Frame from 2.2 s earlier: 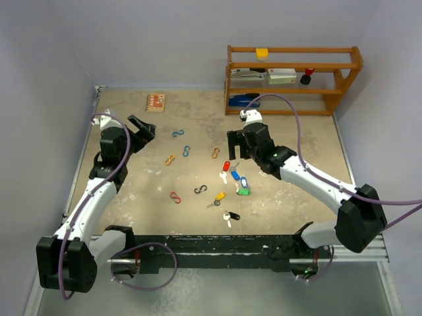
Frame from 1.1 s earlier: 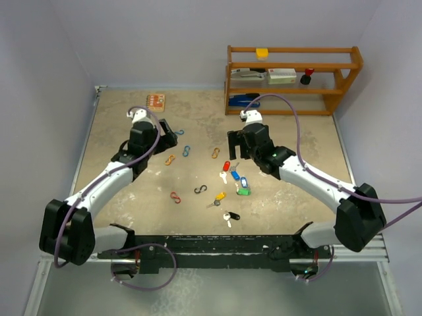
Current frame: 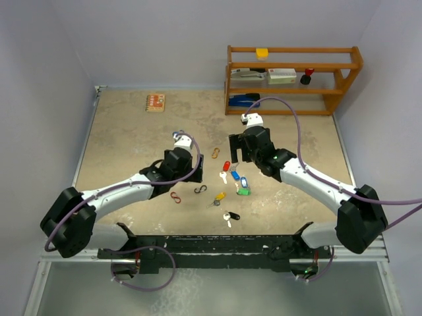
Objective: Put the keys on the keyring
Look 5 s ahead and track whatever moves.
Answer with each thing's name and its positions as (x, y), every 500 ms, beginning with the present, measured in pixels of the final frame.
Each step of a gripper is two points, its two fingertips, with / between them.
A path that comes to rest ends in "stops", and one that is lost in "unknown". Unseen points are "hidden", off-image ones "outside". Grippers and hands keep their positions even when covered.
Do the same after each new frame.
robot's left gripper: (180, 168)/(202, 172) (189, 178)/(208, 186) (191, 181)/(209, 190) (192, 183)/(207, 191) (194, 183)/(204, 188) (194, 184)/(205, 189) (197, 186)/(202, 188) (195, 187)/(196, 188) (193, 166)/(194, 166) (186, 162)/(187, 162) (184, 162)/(185, 162)
robot's right gripper: (233, 152)/(255, 147) (235, 150)/(257, 145) (235, 150)/(258, 145) (237, 150)/(260, 145) (237, 150)/(260, 145) (237, 150)/(260, 145) (237, 150)/(260, 145) (238, 157)/(260, 152) (228, 186)/(243, 180) (218, 196)/(225, 192) (215, 199)/(220, 196)

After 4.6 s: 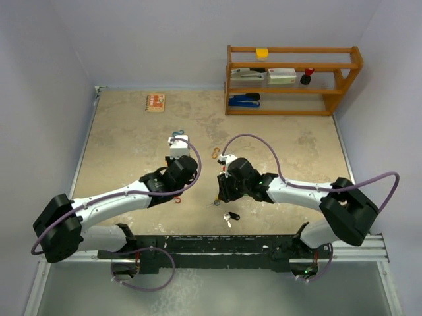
key with yellow tag: (217, 199) (217, 199) (217, 199) (216, 197) (217, 187) (217, 181) (217, 180) stops
robot's left gripper: (185, 163)/(186, 163) (183, 162)/(185, 162) (183, 162)/(184, 162) (182, 163)/(183, 163) (196, 164)/(197, 165) (210, 171)/(211, 171) (214, 174)/(215, 175) (214, 176)/(215, 176) stops
robot's right gripper: (218, 197)/(224, 195) (215, 199)/(220, 196) (216, 199)/(218, 197) (217, 197)/(217, 197) (216, 182)/(216, 182) (217, 179)/(217, 179) (217, 176)/(217, 176) (218, 177)/(218, 177) (218, 176)/(218, 176) (219, 175)/(219, 175) (221, 173)/(221, 173)

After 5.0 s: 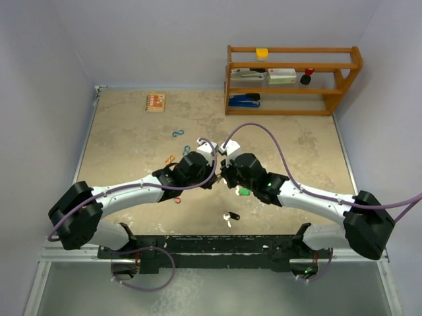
black S-shaped clip: (218, 176) (221, 173) (223, 171) (223, 171) (222, 171) (213, 177) (215, 171) hidden hidden (265, 153) hidden
key with yellow tag: (220, 178) (221, 175) (223, 172) (222, 172) (222, 172) (214, 179) (217, 173) hidden hidden (264, 158) (264, 158)
robot's left gripper: (216, 178)/(217, 179) (215, 177)/(221, 180) (195, 163)/(212, 167) (174, 158)/(195, 157) (174, 158)/(195, 158) (172, 161)/(193, 160) (172, 161)/(193, 160) (174, 161)/(195, 160) (177, 162)/(197, 162) (177, 163)/(198, 163) (178, 166)/(198, 166)
robot's right gripper: (221, 173)/(221, 173) (223, 170)/(223, 170) (224, 168)/(224, 168) (224, 168)/(224, 168) (223, 167)/(223, 167) (214, 175)/(214, 175) (216, 168)/(216, 168) (250, 142)/(250, 142) (264, 141)/(264, 141) (261, 142)/(276, 143) (240, 148)/(255, 146)

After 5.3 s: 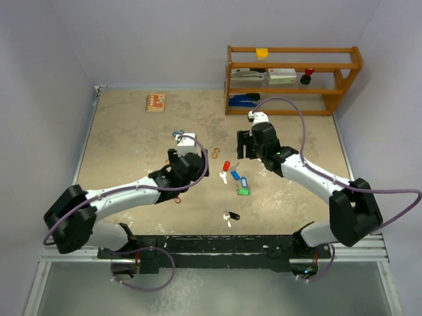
dark orange S-shaped clip: (216, 153) hidden hidden hidden hidden hidden hidden hidden hidden (181, 177) hidden
robot's left gripper: (184, 161)/(205, 161) (202, 154)/(220, 158) (207, 152)/(223, 156) (208, 149)/(219, 151) (214, 150)/(215, 151) (205, 151)/(206, 151) (191, 149)/(192, 149) (188, 155)/(189, 155) stops
robot's right gripper: (237, 150)/(254, 147) (245, 152)/(263, 150) (248, 154)/(267, 152) (248, 154)/(267, 151) (248, 154)/(267, 152) (241, 167)/(256, 163) (228, 171)/(239, 167) (227, 169)/(235, 166) (236, 173)/(245, 170) (238, 190)/(245, 188) (237, 191)/(242, 189)

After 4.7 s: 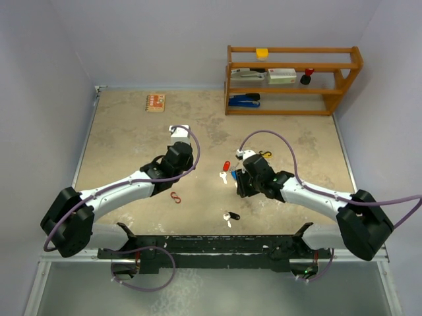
robot's left gripper: (189, 156)/(190, 156) (188, 158)/(190, 158) (187, 158)/(190, 158) (181, 159)/(192, 159) (163, 171)/(181, 168) (158, 175)/(176, 169) (162, 162)/(180, 160) (162, 160)/(179, 159) (165, 159)/(176, 158) (167, 160)/(174, 159) (171, 159)/(172, 159)
robot's right gripper: (238, 191)/(244, 189) (236, 192)/(242, 190) (238, 193)/(241, 192) (239, 192)/(242, 191) (238, 189)/(243, 187) (235, 187)/(246, 183) stops

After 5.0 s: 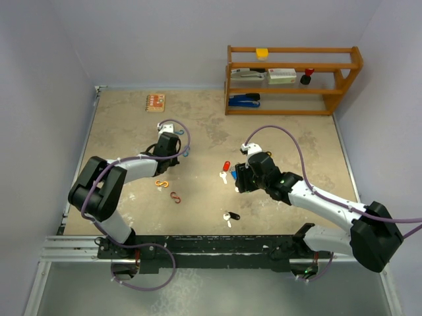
bright orange S-shaped clip: hidden hidden (177, 153) (178, 153) (179, 154) (179, 154) (181, 155) (194, 159) (205, 161) (216, 164) (222, 168)
key with green tag: (242, 191) (242, 191) hidden hidden hidden hidden hidden (235, 182) (233, 180) (230, 178) (228, 177)
robot's left gripper: (171, 159)/(172, 159) (172, 161)/(173, 161) (175, 153)/(176, 153) (178, 156)/(179, 156) (178, 156)/(179, 156) (178, 156)/(179, 156) (178, 156)/(179, 156) (188, 159)/(189, 159) (204, 163)/(205, 163) (217, 168)/(218, 169) (223, 171)/(224, 172)
robot's right gripper: (236, 183)/(247, 180) (236, 185)/(247, 181) (237, 187)/(244, 185) (236, 189)/(241, 188) (236, 190)/(240, 189) (237, 190)/(239, 189) (239, 189)/(239, 189) (240, 180)/(240, 180) (233, 178)/(233, 178) (229, 175)/(229, 175) (228, 175)/(228, 175)

